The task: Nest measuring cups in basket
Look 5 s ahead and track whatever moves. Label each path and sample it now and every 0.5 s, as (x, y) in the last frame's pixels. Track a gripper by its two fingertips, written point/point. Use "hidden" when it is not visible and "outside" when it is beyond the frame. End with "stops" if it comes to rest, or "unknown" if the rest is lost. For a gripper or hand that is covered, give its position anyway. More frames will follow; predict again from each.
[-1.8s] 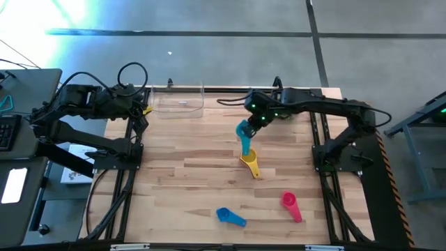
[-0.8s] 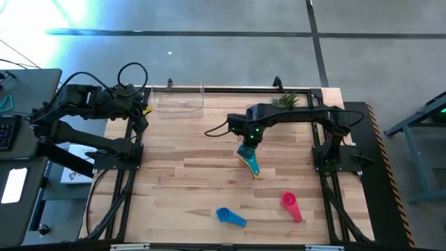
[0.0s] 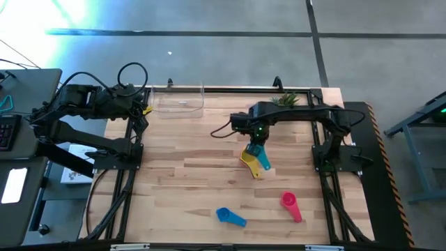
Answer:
teal measuring cup: (259, 154) (263, 154) (253, 156) (249, 160) stops
robot's left gripper: (148, 106)/(151, 110) (148, 106)/(151, 110) (148, 106)/(151, 110) (148, 106)/(151, 110) (149, 106)/(152, 110) (149, 106)/(152, 110) (149, 106)/(152, 110) (149, 107)/(152, 111) (155, 112)/(156, 117) (169, 116)/(170, 121) (181, 121)/(183, 126)
robot's right gripper: (260, 142)/(260, 142) (265, 144)/(265, 144) (253, 143)/(253, 143) (252, 149)/(252, 149) (254, 149)/(254, 149) (252, 149)/(253, 148) (250, 151)/(252, 148) (256, 162)/(258, 159) (265, 182)/(268, 179) (281, 194)/(284, 190) (292, 185)/(295, 181)

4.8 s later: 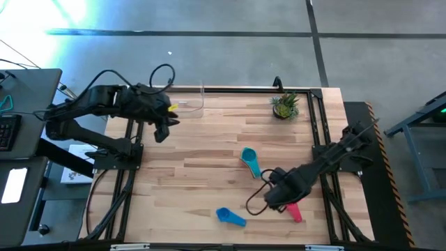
pink measuring cup: (291, 206) (291, 206) (291, 206) (291, 206) (291, 206) (291, 206) (291, 205) (289, 203) (277, 184) (262, 162) (254, 152)
robot's left gripper: (178, 117)/(179, 122) (185, 131)/(186, 136) (190, 140)/(192, 144) (194, 146)/(196, 150) (194, 145)/(196, 149) (194, 145)/(196, 149) (194, 145)/(196, 149) (194, 144)/(196, 148) (194, 144)/(196, 148) (194, 138)/(197, 142) (194, 126)/(197, 130)
robot's right gripper: (289, 193)/(292, 190) (297, 178)/(300, 174) (296, 180)/(299, 177) (292, 186)/(296, 181) (292, 196)/(296, 190) (291, 195)/(295, 190) (292, 195)/(292, 194) (291, 194)/(291, 194) (278, 178)/(278, 178) (261, 151)/(261, 151) (249, 140)/(249, 140)

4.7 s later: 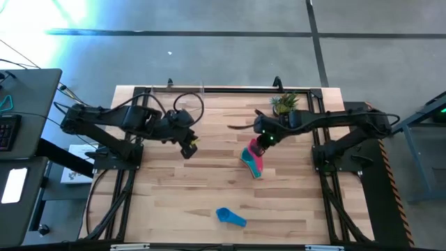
pink measuring cup: (256, 153) (253, 151) (249, 148) (250, 152) (251, 157) (252, 160) stops
robot's left gripper: (194, 133)/(197, 137) (194, 121)/(196, 125) (192, 113)/(195, 117) stops
robot's right gripper: (258, 145)/(258, 145) (247, 137)/(247, 137) (251, 139)/(251, 139) (252, 149)/(252, 149) (253, 149)/(253, 149) (254, 150)/(254, 150) (253, 151)/(253, 150) (251, 151)/(253, 149) (260, 151)/(263, 149) (263, 156)/(266, 154) (277, 155)/(280, 153)

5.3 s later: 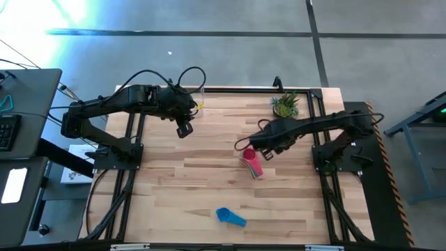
robot's left gripper: (191, 113)/(193, 117) (191, 113)/(193, 117) (191, 113)/(193, 117) (191, 113)/(193, 117) (191, 113)/(193, 117) (191, 114)/(193, 118) (192, 121)/(195, 124) (201, 133)/(205, 134) (223, 156)/(227, 157) (225, 185)/(229, 186) (222, 197)/(225, 200)
robot's right gripper: (282, 145)/(285, 143) (287, 141)/(290, 139) (269, 153)/(272, 151) (262, 164)/(265, 163) (258, 167)/(261, 166) (261, 167)/(264, 166) (270, 152)/(273, 151) (276, 145)/(278, 143) (277, 143)/(279, 140) stops

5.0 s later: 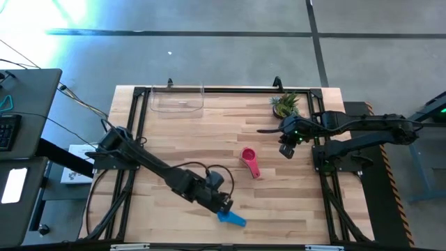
blue measuring cup: (230, 217) (230, 217) (230, 217) (230, 215) (229, 214) (230, 212) (236, 205) (243, 181) (244, 155) (246, 147) (249, 155)
robot's left gripper: (222, 197)/(225, 200) (221, 203)/(224, 206) (220, 205)/(223, 208) (219, 206)/(221, 210) (219, 205)/(221, 209) (220, 206)/(220, 206) (229, 201)/(229, 201) (236, 172)/(236, 172) (241, 144)/(241, 144) (245, 135)/(245, 135) (251, 145)/(251, 145)
robot's right gripper: (279, 141)/(281, 138) (279, 141)/(281, 138) (279, 139)/(281, 137) (279, 139)/(281, 136) (279, 139)/(281, 136) (279, 139)/(281, 136) (279, 139)/(281, 136) (276, 131)/(278, 128) (280, 116)/(282, 114) (288, 97)/(292, 95) (289, 98)/(293, 96)

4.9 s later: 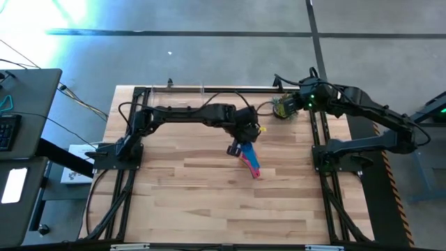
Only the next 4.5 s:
blue measuring cup: (249, 153) (250, 160) stops
robot's left gripper: (250, 142)/(250, 142) (251, 149)/(251, 149) (249, 151)/(249, 151) (249, 151)/(249, 152) (249, 147)/(248, 151) (240, 138)/(240, 142) (227, 136)/(228, 141) (211, 135)/(212, 140) (185, 136)/(186, 140) (167, 138)/(169, 143)
robot's right gripper: (289, 97)/(293, 96) (287, 101)/(291, 99) (288, 101)/(291, 100) (288, 101)/(291, 100) (288, 101)/(291, 100) (284, 110)/(287, 108) (285, 124)/(287, 122) (280, 141)/(283, 139) (272, 157)/(275, 155) (264, 164)/(267, 162)

